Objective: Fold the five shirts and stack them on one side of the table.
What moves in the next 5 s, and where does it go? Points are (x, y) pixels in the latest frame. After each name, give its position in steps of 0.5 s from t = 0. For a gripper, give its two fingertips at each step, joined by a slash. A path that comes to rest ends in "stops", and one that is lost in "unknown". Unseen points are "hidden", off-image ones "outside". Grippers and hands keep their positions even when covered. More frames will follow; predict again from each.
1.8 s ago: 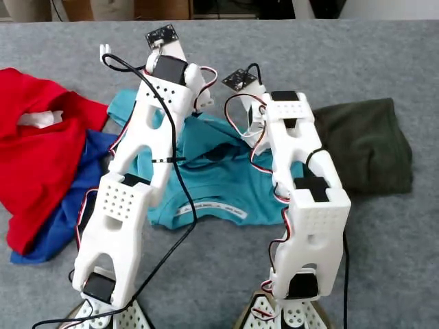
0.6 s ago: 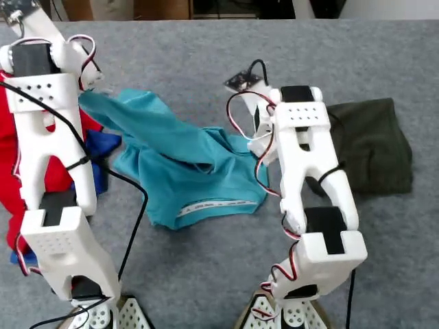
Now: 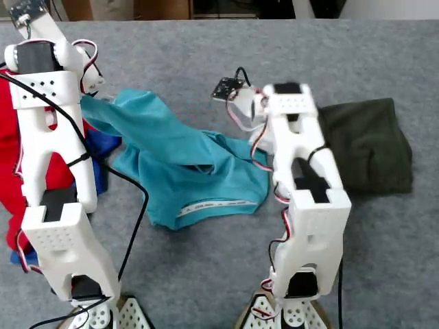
turquoise t-shirt: (185, 161) (185, 161) (185, 161) (185, 161) (185, 161) (185, 161) (185, 161) (185, 161) (185, 159) (185, 145) (205, 134)
left gripper: (91, 97)/(85, 101) (92, 104)/(86, 107) (93, 108)/(86, 111) (93, 112)/(87, 115) (92, 112)/(85, 115) (90, 112)/(84, 115) (89, 112)/(83, 115) (89, 112)/(83, 115) (86, 107)/(80, 110) (82, 93)/(74, 96) (41, 98)/(30, 103)
right gripper: (269, 157)/(280, 140) (276, 152)/(280, 127) (271, 157)/(274, 134) (265, 162)/(269, 141) (265, 160)/(268, 144) (265, 157)/(267, 148) (265, 153)/(266, 147) (263, 149)/(264, 143) (264, 141)/(266, 135) (273, 105)/(276, 99) (351, 61)/(362, 49)

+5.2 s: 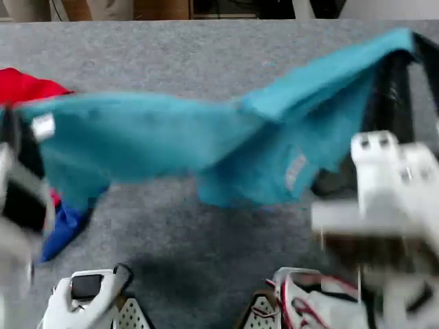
turquoise t-shirt: (219, 134) (240, 232) (239, 192) (233, 204) (222, 219) (197, 157) (191, 129) (189, 147) (193, 164) stops
left gripper: (15, 108)/(2, 112) (25, 224)/(2, 234) (21, 210)/(2, 221) (2, 220)/(0, 230) (5, 218)/(1, 228) (34, 107)/(17, 115) (67, 47)/(54, 53) (92, 78)/(84, 82) (107, 130)/(100, 133) (116, 176)/(109, 178) (119, 184)/(112, 186)
right gripper: (401, 51)/(414, 34) (431, 138)/(438, 127) (426, 71)/(438, 62) (433, 118)/(438, 108) (409, 148)/(415, 139) (322, 10)/(331, 4) (293, 10)/(299, 4) (275, 61)/(280, 55) (271, 117)/(277, 110) (272, 196)/(276, 189) (273, 210)/(277, 203)

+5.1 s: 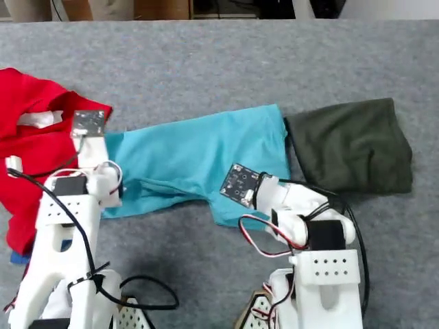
left gripper: (119, 186)/(112, 187) (119, 189)/(112, 191) (119, 202)/(106, 202) (115, 191)/(90, 193) (105, 147)/(82, 152) (98, 138)/(79, 142) (92, 128)/(77, 131) (73, 122)/(61, 126) (40, 148)/(29, 154) (54, 165)/(39, 170) (73, 209)/(58, 212)
right gripper: (273, 212)/(277, 206) (274, 217)/(278, 209) (272, 223)/(279, 207) (277, 219)/(287, 196) (281, 192)/(294, 168) (278, 164)/(291, 145) (275, 137)/(289, 121) (269, 119)/(283, 107) (261, 120)/(276, 109) (260, 121)/(275, 110) (269, 119)/(284, 108)

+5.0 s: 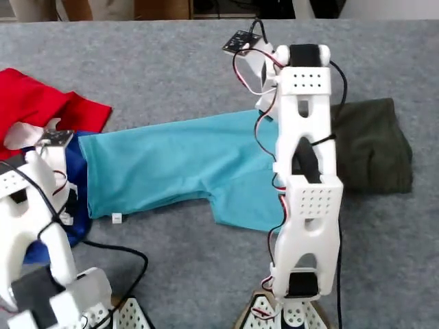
turquoise t-shirt: (192, 166) (192, 166) (192, 166) (192, 166) (192, 166) (192, 166) (192, 166) (191, 164) (188, 160) stops
red t-shirt: (35, 149) (33, 141) (20, 126) stops
royal blue t-shirt: (64, 195) (60, 180) (46, 146) stops
left gripper: (73, 209)/(58, 212) (62, 174)/(49, 180) (36, 128)/(24, 134) (47, 119)/(34, 124) (81, 157)/(68, 161) (67, 179)/(55, 183) (52, 184)/(41, 189) (47, 181)/(36, 186) (44, 179)/(34, 184) stops
right gripper: (269, 119)/(284, 108) (285, 118)/(300, 107) (290, 122)/(304, 109) (292, 148)/(302, 130) (267, 223)/(268, 199) (255, 232)/(252, 214) (256, 224)/(254, 218) (254, 216)/(253, 210) (250, 180)/(248, 173) (247, 171)/(247, 161) (244, 163)/(246, 148)

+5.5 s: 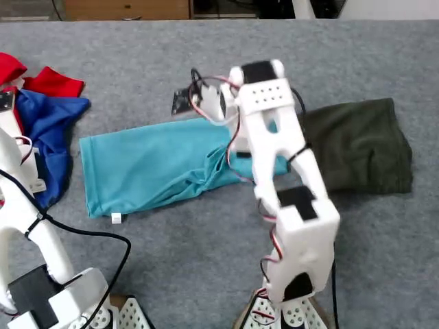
turquoise t-shirt: (185, 158) (185, 158) (185, 158) (185, 158) (185, 158) (185, 158) (184, 158) (184, 158) (178, 158) (168, 155) (186, 153)
left gripper: (43, 178)/(32, 184) (39, 174)/(28, 180) (37, 175)/(26, 180) (45, 174)/(32, 179) (65, 172)/(48, 176) (86, 170)/(63, 173) (99, 170)/(76, 173) (99, 175)/(85, 177) (89, 167)/(82, 170) (83, 146)/(76, 148) (147, 134)/(140, 135)
right gripper: (241, 155)/(245, 136) (215, 177)/(216, 160) (224, 162)/(226, 146) (255, 139)/(257, 124) (272, 125)/(277, 113) (290, 111)/(297, 102) (334, 88)/(341, 82) (417, 50)/(422, 46) outside outside outside

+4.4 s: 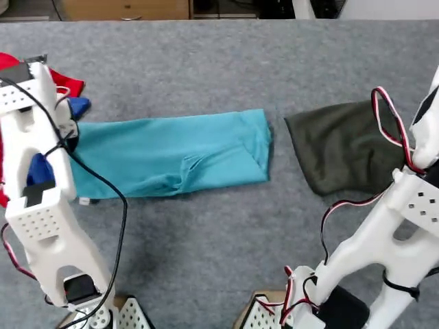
turquoise t-shirt: (165, 155) (180, 154) (208, 151) (216, 150) (215, 150) (216, 151) (216, 152) (216, 152) (216, 152) (217, 155) (217, 156)
left gripper: (71, 149)/(64, 151) (128, 134)/(121, 134) (213, 137)/(206, 137) (242, 142)/(235, 141) (232, 134)/(223, 133) (252, 138)/(234, 139) (225, 139)/(202, 141) (127, 134)/(107, 139) (70, 157)/(54, 163) (68, 167)/(53, 173) (68, 166)/(53, 172)
right gripper: outside outside outside outside outside outside outside outside (233, 145)/(241, 137) (250, 175)/(257, 167) (276, 171)/(287, 159)

